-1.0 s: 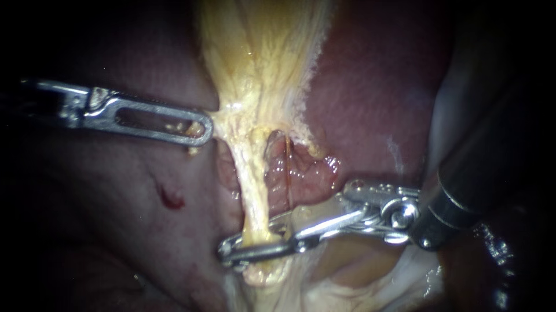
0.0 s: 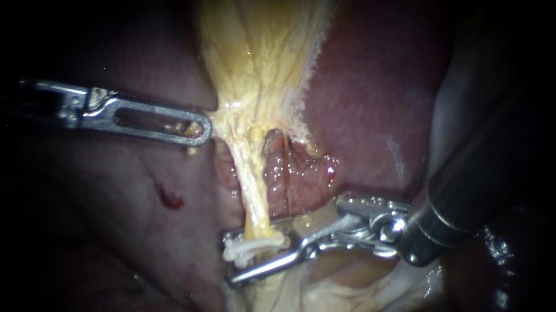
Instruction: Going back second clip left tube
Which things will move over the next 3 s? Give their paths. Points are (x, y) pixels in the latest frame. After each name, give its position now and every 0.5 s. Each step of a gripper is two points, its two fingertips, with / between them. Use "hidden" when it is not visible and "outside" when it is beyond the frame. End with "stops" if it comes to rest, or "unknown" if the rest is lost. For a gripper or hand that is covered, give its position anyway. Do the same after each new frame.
white surgical clip: (253, 245) (250, 221) (243, 217) (243, 218) (245, 219) (249, 219) (255, 218)
pale yellow duct: (253, 196) (252, 190) (250, 191) (249, 192) (250, 193) (257, 193) (265, 192)
left gripper: (211, 129)/(209, 133) (211, 129)/(209, 133) (210, 129)/(209, 133) (208, 129)/(206, 133) (209, 130)/(207, 133) (231, 137)/(229, 140) (258, 144)/(255, 148)
right gripper: (226, 237)/(230, 281) (223, 209)/(228, 257) (229, 189)/(233, 237) (275, 180)/(273, 231) (328, 159)/(333, 214) (344, 151)/(347, 206) (344, 152)/(348, 207)

